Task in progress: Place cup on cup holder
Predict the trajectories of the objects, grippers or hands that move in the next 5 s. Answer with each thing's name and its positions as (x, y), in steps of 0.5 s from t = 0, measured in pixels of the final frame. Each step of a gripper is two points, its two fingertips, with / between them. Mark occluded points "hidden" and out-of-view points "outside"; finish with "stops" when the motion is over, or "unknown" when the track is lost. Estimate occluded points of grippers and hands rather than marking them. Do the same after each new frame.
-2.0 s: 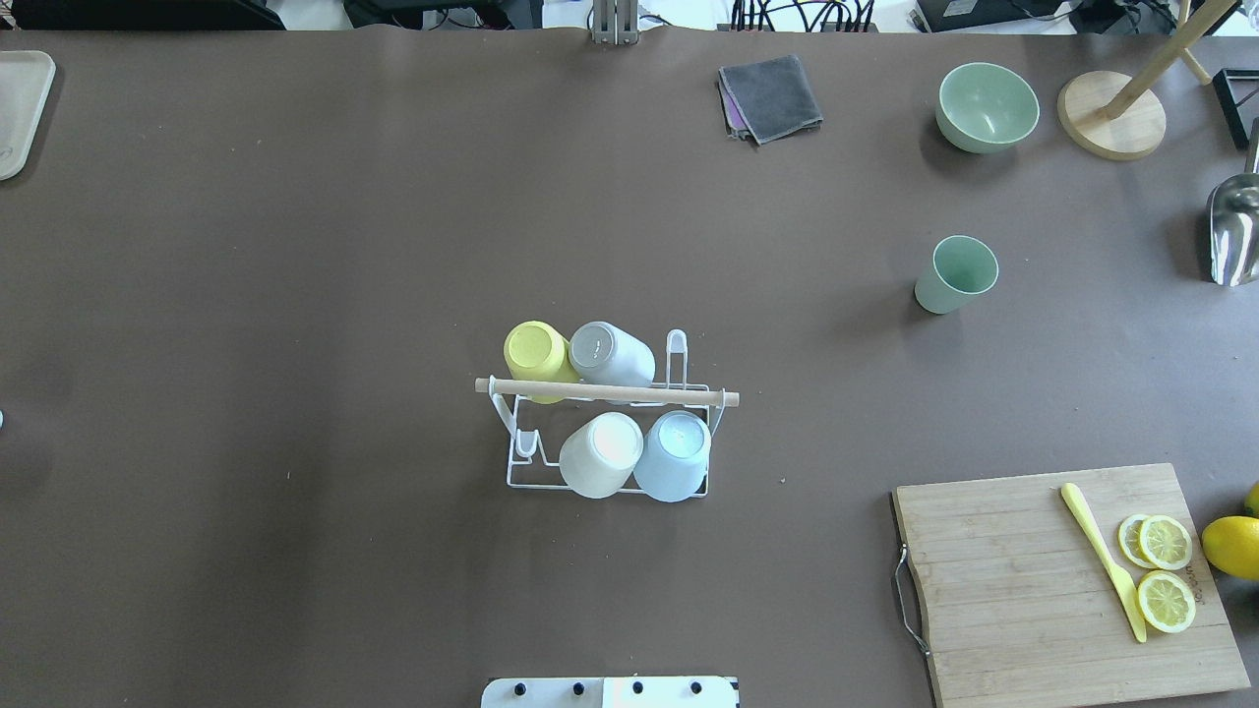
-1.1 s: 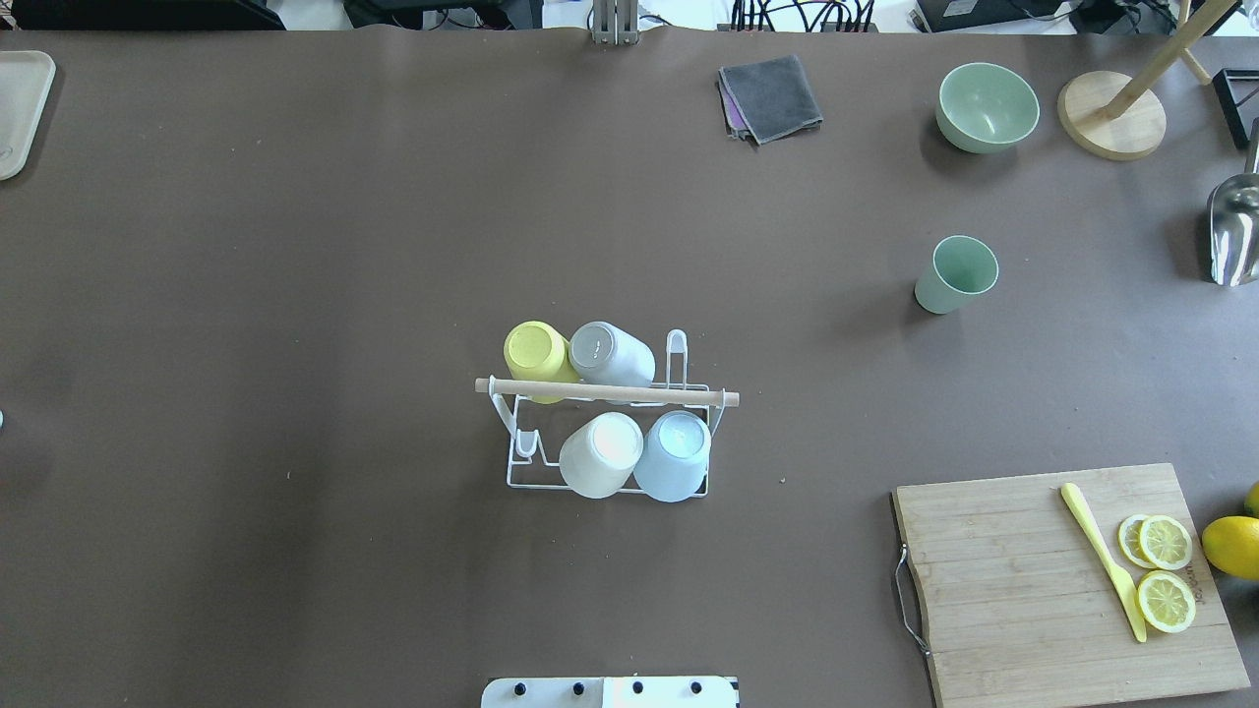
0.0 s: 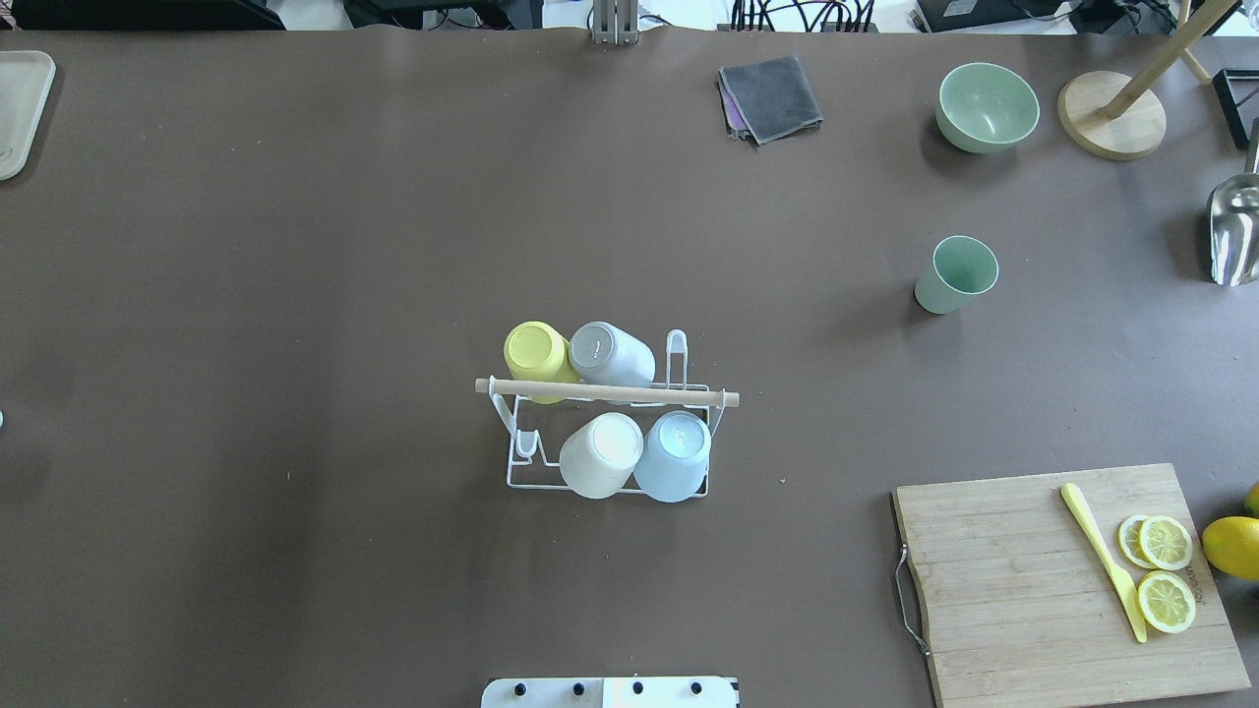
robot's left gripper: outside outside outside outside outside outside outside/(12, 361) outside/(32, 385) outside/(29, 402) outside/(19, 427) outside/(22, 442)
robot's right gripper: outside outside (1183, 230)/(1257, 202) (1074, 203)/(1145, 170) (963, 184)/(1027, 149) (894, 196)/(947, 154) (878, 248)/(917, 197) (891, 283)/(921, 227) (904, 310)/(930, 254) (928, 315)/(950, 260) (940, 320)/(962, 264)

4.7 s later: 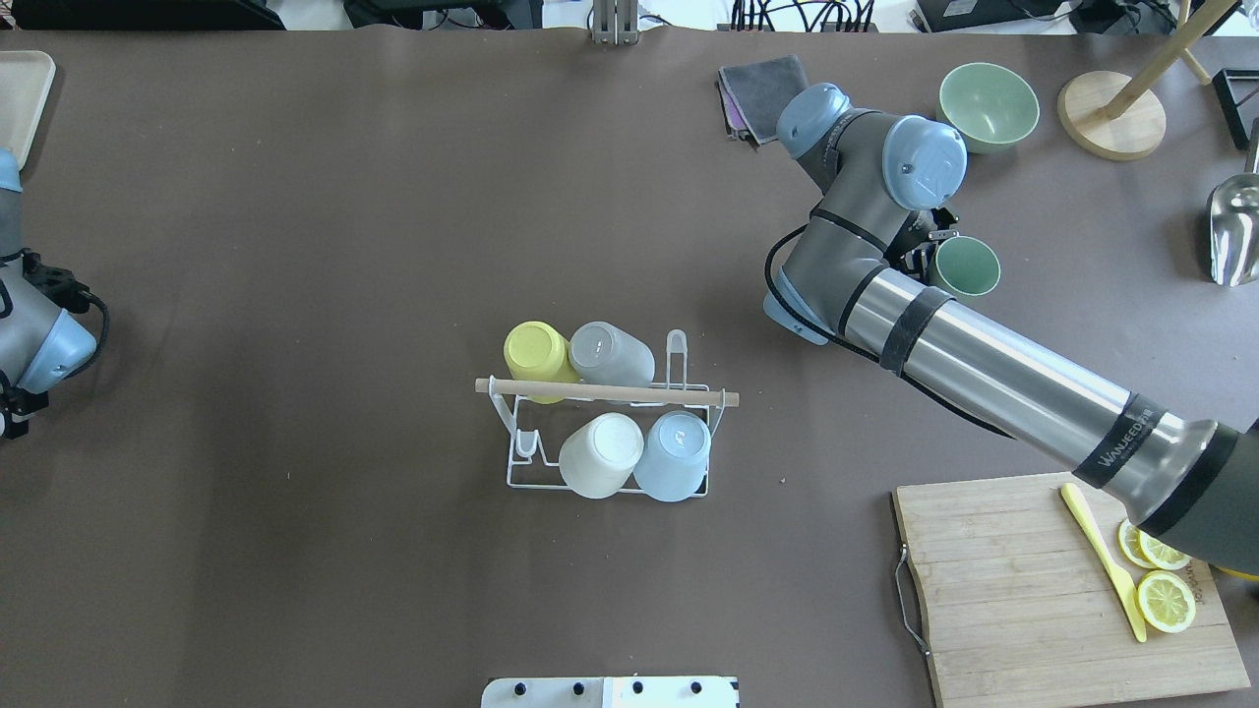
mint green cup: (960, 275) (967, 279) (975, 282) (982, 282) (992, 270) (1038, 236) (1114, 217) (1145, 224) hidden hidden (1114, 210)
robot's left gripper: outside/(21, 436) outside/(17, 445) outside/(6, 450) outside/(5, 454) outside outside outside outside outside outside outside/(4, 287)
robot's right gripper: (934, 317)/(957, 261) (943, 321)/(965, 265) (950, 325)/(971, 269) (959, 325)/(980, 271) (974, 313)/(989, 272) (1017, 279)/(1032, 236) (1089, 268)/(1106, 225) (1121, 289)/(1139, 247) (1133, 260)/(1152, 214) (1120, 258)/(1137, 208) (1090, 254)/(1105, 202)

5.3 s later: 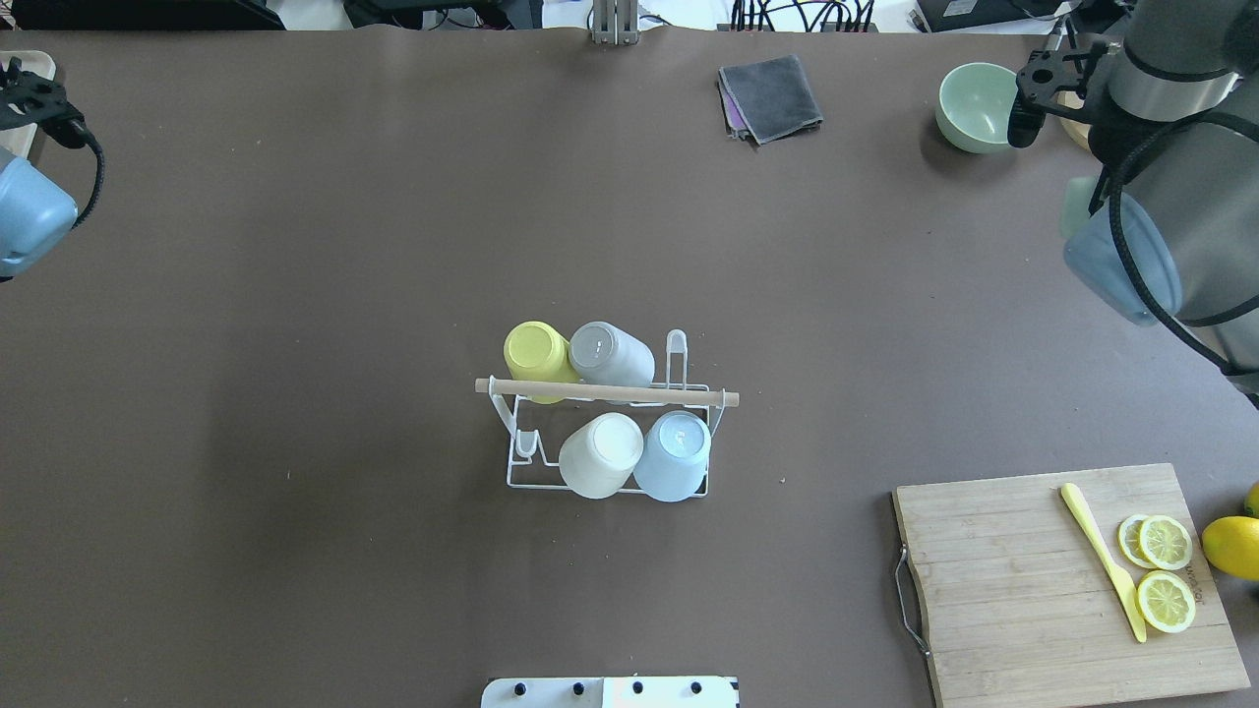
mint green cup: (1098, 212) (1034, 225) (1004, 229) (960, 220) (886, 195) (834, 176) (808, 179) (793, 175) (761, 174) (694, 222) (685, 243)
pale pink cup: hidden (159, 173) (254, 155) (316, 141) (378, 187) (445, 276) (493, 346) (507, 384) (518, 409) (525, 421) (525, 423)
robot's left gripper: (7, 207)/(45, 247) (159, 164)/(199, 200) (285, 136)/(324, 168) (340, 115)/(380, 142) (394, 149)/(427, 183) (461, 240)/(492, 277) (514, 321)/(548, 365) (523, 346)/(558, 400) (540, 379)/(575, 433) stops
robot's right gripper: (1072, 263)/(1087, 211) (1029, 271)/(1026, 213) (989, 275)/(981, 217) (928, 266)/(919, 206) (848, 240)/(850, 176) (792, 210)/(807, 153) (756, 209)/(777, 158) (744, 200)/(768, 150) (687, 197)/(716, 151) (644, 238)/(676, 194) (638, 263)/(668, 220)

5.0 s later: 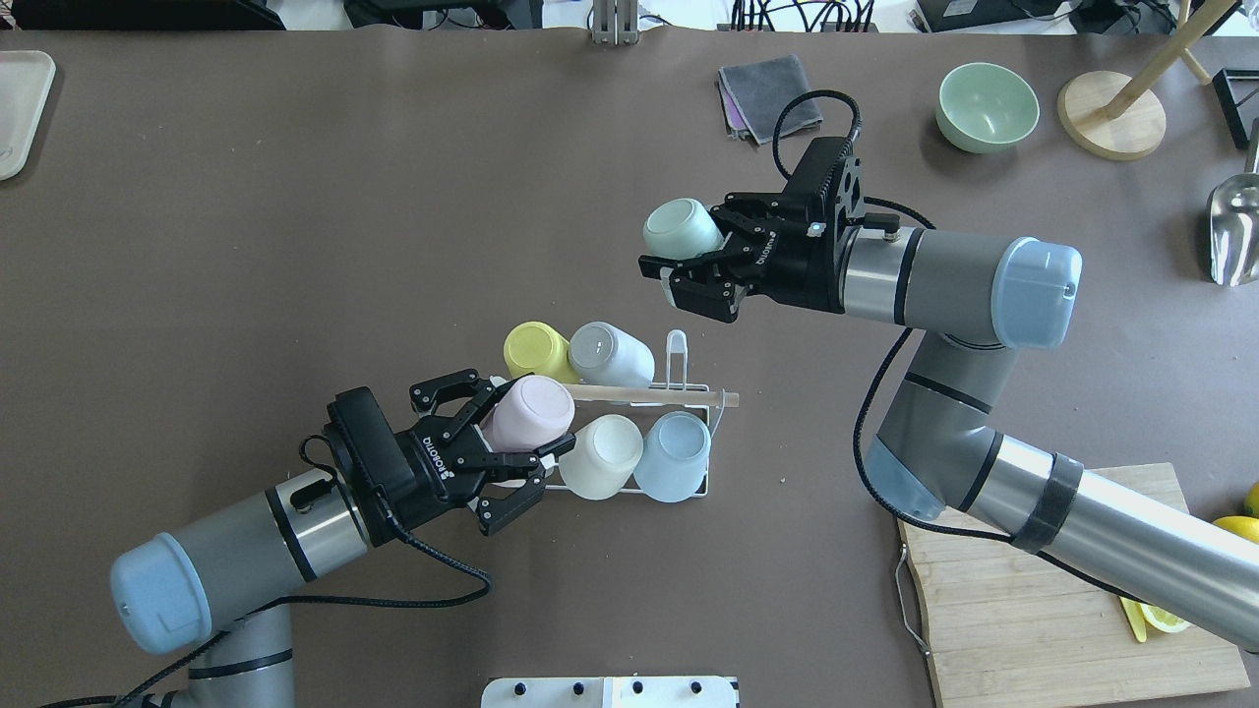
mint green cup: (685, 244) (666, 271) (660, 291) (661, 305) (663, 320) (669, 333) (675, 347) stops
pale pink cup: (525, 423) (524, 447) (524, 457) stops
robot's left gripper: (540, 386)/(573, 439) (527, 384)/(563, 442) (501, 359)/(550, 435) (483, 307)/(537, 386) (420, 239)/(476, 309) (338, 204)/(398, 261) (278, 218)/(338, 270) (190, 193)/(251, 240) outside/(67, 244) outside outside
robot's right gripper: (638, 264)/(668, 221) (619, 290)/(648, 246) (613, 315)/(640, 270) (617, 335)/(643, 289) (621, 340)/(646, 294) (623, 349)/(658, 285) (628, 336)/(663, 272) (658, 281)/(695, 221) (764, 197)/(820, 156) (876, 203)/(948, 178) (1022, 232)/(1102, 226)

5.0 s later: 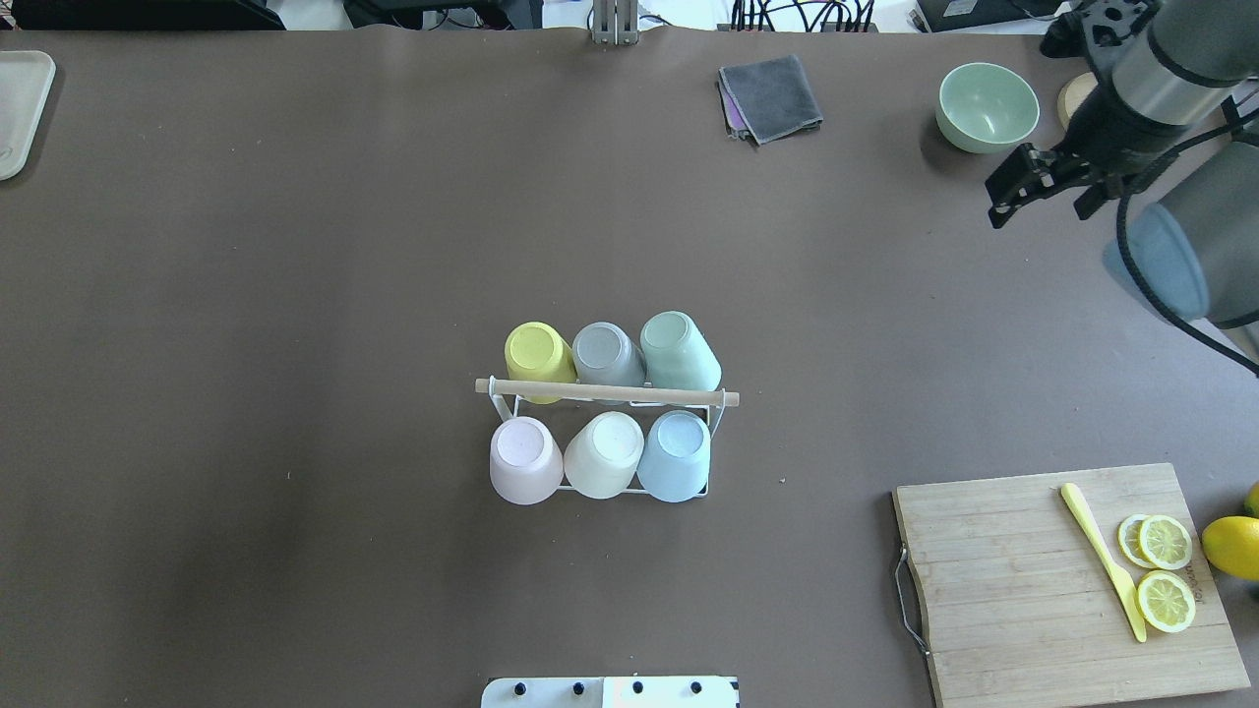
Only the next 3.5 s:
robot's right gripper: (1025, 233)/(1106, 228) (1191, 292)/outside outside outside outside stops

